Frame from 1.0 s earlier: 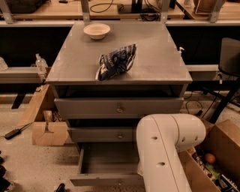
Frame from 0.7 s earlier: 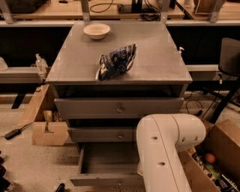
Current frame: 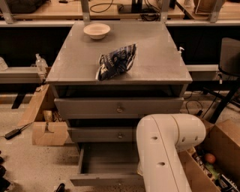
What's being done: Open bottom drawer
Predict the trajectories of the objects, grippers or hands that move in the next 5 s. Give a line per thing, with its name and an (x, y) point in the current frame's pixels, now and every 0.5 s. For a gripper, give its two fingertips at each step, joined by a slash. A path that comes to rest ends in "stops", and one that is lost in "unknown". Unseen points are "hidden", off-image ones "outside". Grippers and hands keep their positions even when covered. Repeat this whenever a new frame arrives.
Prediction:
gray drawer with knob: (120, 164) (120, 164) (120, 164) (120, 165) (120, 169) (120, 169) (120, 169) (120, 169) (120, 169) (120, 170) (120, 172)
robot gripper: (140, 172)/(147, 174) (140, 173)/(147, 174) (140, 173)/(147, 175) (140, 175)/(147, 176) (138, 177)/(145, 179) (138, 177)/(145, 179) (139, 174)/(146, 176) (140, 170)/(147, 172) (141, 166)/(148, 168) (142, 178)/(149, 179) (143, 184)/(150, 185)

